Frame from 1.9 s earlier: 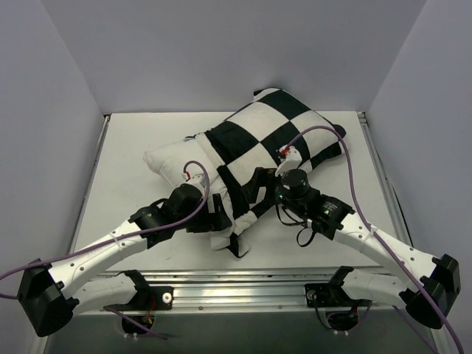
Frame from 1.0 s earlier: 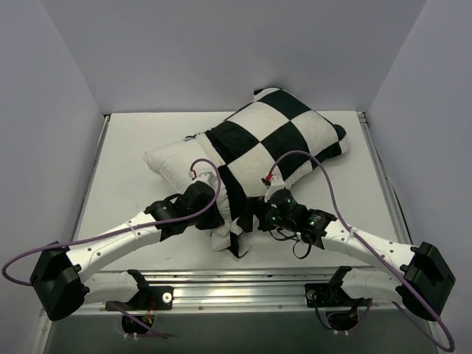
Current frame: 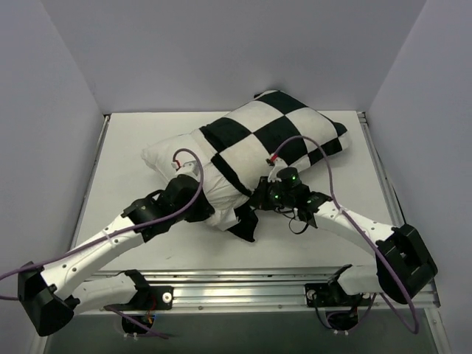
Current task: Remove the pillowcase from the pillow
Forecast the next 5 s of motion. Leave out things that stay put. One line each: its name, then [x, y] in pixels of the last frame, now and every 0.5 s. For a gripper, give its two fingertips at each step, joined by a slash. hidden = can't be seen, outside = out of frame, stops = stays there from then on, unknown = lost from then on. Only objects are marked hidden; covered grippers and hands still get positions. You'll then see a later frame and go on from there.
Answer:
white pillow: [240, 155] [243, 164] [251, 175] [253, 177] [249, 180] [240, 189] [230, 198] [227, 200] [227, 199] [224, 197] [218, 188]
black and white checkered pillowcase: [270, 145] [279, 147] [283, 156] [285, 157] [285, 160] [281, 169] [278, 178] [279, 180] [280, 172] [280, 169] [271, 153]
robot's left gripper: [212, 210]/[212, 210] [191, 220]/[191, 220] [174, 215]/[197, 209] [179, 179]/[200, 168] [200, 184]/[200, 184] [196, 194]/[196, 194] [176, 202]/[176, 202] [164, 208]/[164, 208] [165, 180]/[190, 180] [223, 200]/[243, 221] [238, 215]/[256, 236]
robot's right gripper: [248, 201]/[250, 201] [285, 179]/[286, 180] [298, 176]/[315, 182] [284, 175]/[305, 176] [237, 171]/[260, 161] [210, 167]/[229, 152] [236, 141]/[238, 140] [248, 137]/[252, 137] [248, 139]/[271, 137] [260, 178]/[283, 179] [246, 162]/[268, 164]

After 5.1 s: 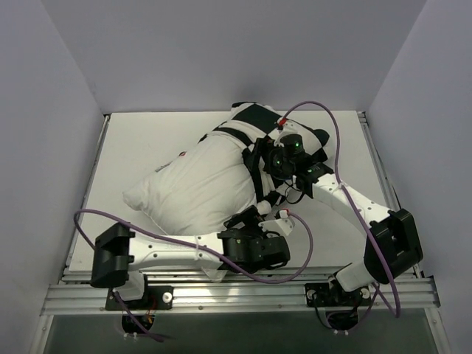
white pillow: [217, 187] [215, 184] [213, 181] [212, 179] [211, 178] [212, 177] [218, 175] stops
black and white checkered pillowcase: [269, 150] [270, 148] [271, 145] [272, 143] [272, 143] [271, 143] [275, 140] [280, 142] [278, 145] stops
robot's left gripper: [236, 215]/[252, 235] [229, 221]/[229, 221] [229, 212]/[229, 212] [229, 207]/[229, 207] [227, 205]/[227, 205] [214, 201]/[214, 201] [193, 196]/[193, 196] [205, 195]/[205, 195] [210, 197]/[210, 197] stops
robot's right gripper: [246, 162]/[267, 163] [247, 163]/[268, 164] [262, 179]/[284, 178] [249, 207]/[268, 201] [240, 211]/[248, 208] [266, 187]/[268, 188] [295, 160]/[296, 161] [291, 161]/[293, 162] [259, 181]/[277, 180] [249, 189]/[268, 183] [251, 182]/[271, 177]

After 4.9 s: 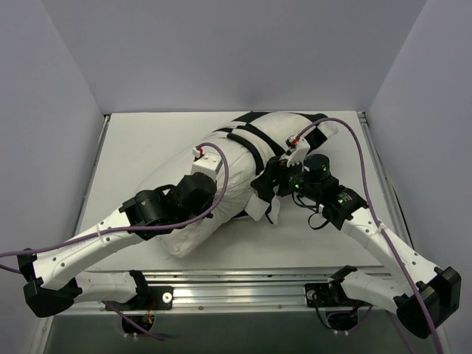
white pillow: [218, 179] [217, 176] [217, 169] [234, 194] [250, 229] [253, 238] [252, 239] [247, 239] [223, 224] [204, 217] [199, 214]
black and white checkered pillowcase: [278, 148] [279, 145] [288, 132] [303, 148] [306, 170] [308, 179] [313, 181] [312, 182] [307, 195] [294, 187] [284, 182]
robot's left gripper: [210, 198]/[210, 198] [205, 195]/[205, 195] [185, 150]/[185, 150] [207, 207]/[216, 212] [220, 200]/[244, 209] [230, 200]/[253, 206] [246, 208]/[246, 208] [236, 204]/[236, 204] [202, 184]/[202, 184] [188, 191]/[188, 191] [177, 177]/[182, 177]
robot's right gripper: [251, 183]/[271, 177] [265, 179]/[267, 179] [300, 125]/[302, 126] [315, 153]/[326, 160] [315, 148]/[337, 154] [281, 166]/[303, 168] [247, 178]/[272, 170] [260, 174]/[262, 173] [294, 145]/[296, 145] [294, 146]/[296, 146] [287, 158]/[301, 159]

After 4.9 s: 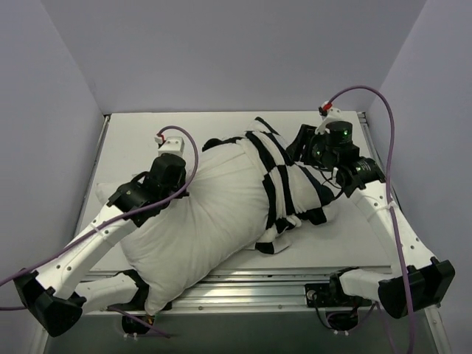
white pillow: [201, 215] [196, 213] [194, 213] [193, 213] [191, 213] [192, 210] [191, 204] [182, 193] [166, 188] [151, 194] [156, 197]
black and white checkered pillowcase: [285, 183] [279, 180] [279, 180] [278, 179] [275, 177] [279, 173] [289, 162] [302, 142] [326, 133] [350, 139] [305, 175]
robot's left gripper: [181, 182]/[181, 182] [192, 164]/[218, 175] [230, 200]/[247, 222] [239, 208]/[239, 208] [238, 206]/[238, 206] [218, 195]/[218, 195] [186, 192]/[186, 192] [155, 185]/[155, 185] [146, 173]/[146, 173] [139, 166]/[139, 166] [152, 160]/[162, 158]
robot's right gripper: [287, 149]/[300, 150] [288, 178]/[302, 180] [284, 178]/[307, 180] [279, 186]/[302, 186] [264, 198]/[288, 196] [289, 182]/[291, 183] [311, 171]/[313, 172] [336, 142]/[338, 144] [357, 94]/[359, 96] [364, 86]/[366, 88] [301, 142]/[303, 142]

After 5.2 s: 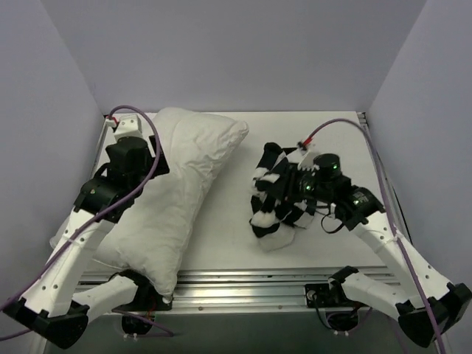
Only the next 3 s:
black and white checkered pillowcase: [280, 195] [271, 207] stops
robot's left gripper: [137, 162]/[162, 157] [110, 173]/[141, 166] [97, 185]/[129, 177] [62, 205]/[97, 197] [57, 215]/[91, 204] [43, 218]/[78, 205] [35, 221]/[70, 206]
robot's right gripper: [267, 188]/[272, 188] [259, 195]/[287, 193] [346, 144]/[378, 160] [392, 168]/[429, 187] [396, 187]/[434, 204] stops

